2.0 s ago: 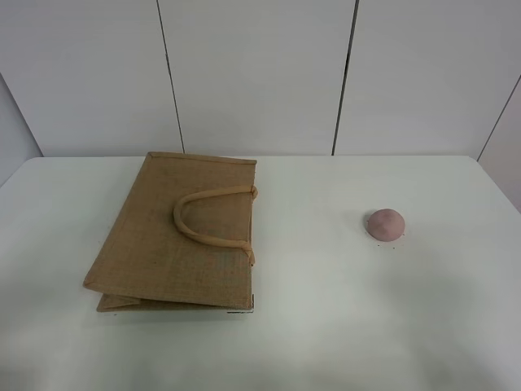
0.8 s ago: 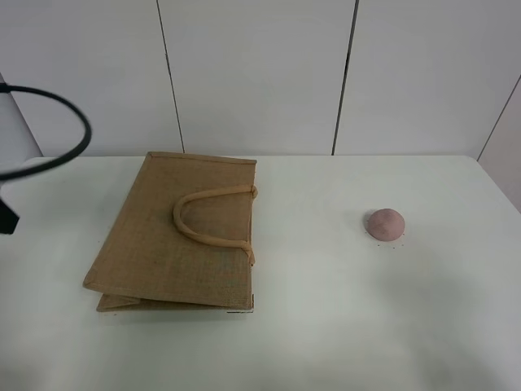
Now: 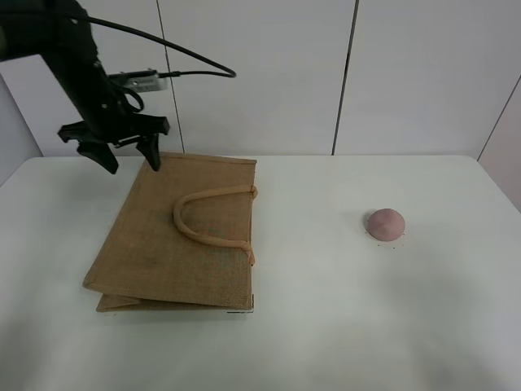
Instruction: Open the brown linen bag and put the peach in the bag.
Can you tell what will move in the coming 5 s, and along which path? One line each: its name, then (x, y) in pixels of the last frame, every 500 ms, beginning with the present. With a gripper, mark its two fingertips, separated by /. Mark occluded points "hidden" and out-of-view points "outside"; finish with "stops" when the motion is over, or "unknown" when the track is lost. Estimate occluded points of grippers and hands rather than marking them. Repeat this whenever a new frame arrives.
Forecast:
brown linen bag: (182, 235) (182, 235) (182, 235) (182, 238) (183, 239) (182, 235) (181, 226) (180, 215) (183, 210) (188, 211) (190, 211)
left gripper: (114, 173)/(156, 171) (162, 203)/(201, 203) (164, 213)/(201, 213) (171, 225)/(205, 225) (178, 225)/(188, 226) (172, 189)/(181, 191) (157, 119)/(168, 121) (134, 69)/(147, 72) (131, 54)/(145, 57) (138, 53)/(152, 56) (139, 53)/(154, 56)

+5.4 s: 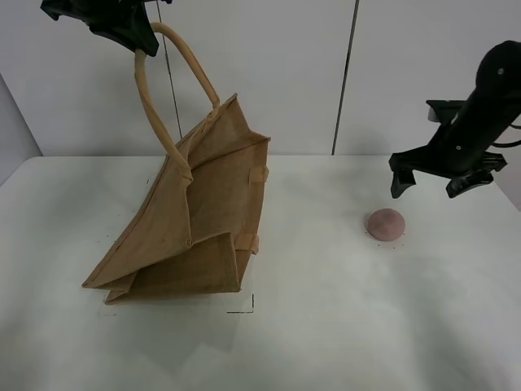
pink peach: (386, 225) (386, 225) (386, 225) (378, 193) (300, 147) (225, 165) (207, 182) (201, 193) (195, 204) (190, 207) (185, 210)
left gripper: (139, 53)/(155, 56) (139, 53)/(155, 56) (139, 53)/(155, 56) (139, 53)/(155, 56) (139, 53)/(155, 56) (134, 47)/(150, 50) stops
right gripper: (394, 198)/(450, 197) (366, 217)/(414, 214) (363, 228)/(403, 226) (366, 191)/(379, 186) (290, 144)/(295, 137) (215, 160)/(221, 152) (197, 176)/(203, 169) (190, 187)/(198, 180) (184, 198)/(193, 191) (200, 197)/(225, 185) (216, 196)/(258, 178)

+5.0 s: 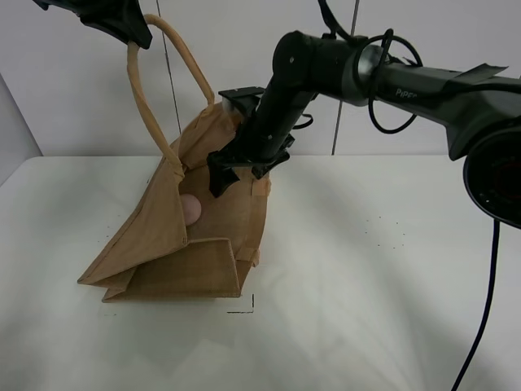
brown linen bag: (190, 213) (190, 213) (190, 213) (190, 213) (190, 213) (190, 213) (190, 214) (194, 225) (197, 235) stops
left gripper: (133, 46)/(148, 49) (133, 46)/(148, 49) (133, 46)/(148, 49) (133, 46)/(148, 49) (133, 46)/(148, 49) (133, 46)/(148, 49) (133, 47)/(149, 51) (162, 103)/(176, 106) (181, 157)/(196, 160) (160, 173)/(184, 174) (126, 184)/(158, 182)
right gripper: (216, 196)/(258, 178) (292, 174)/(338, 163) (363, 162)/(412, 159) (417, 212)/(455, 208) (467, 282)/(490, 272) outside outside outside outside outside outside

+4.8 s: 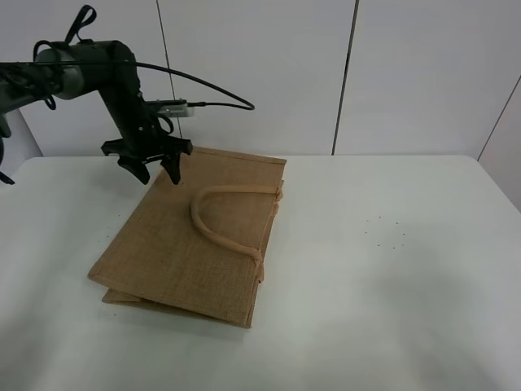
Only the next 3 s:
left gripper: (146, 184)/(177, 184) (88, 181)/(120, 177) (78, 129)/(115, 125) outside outside outside outside

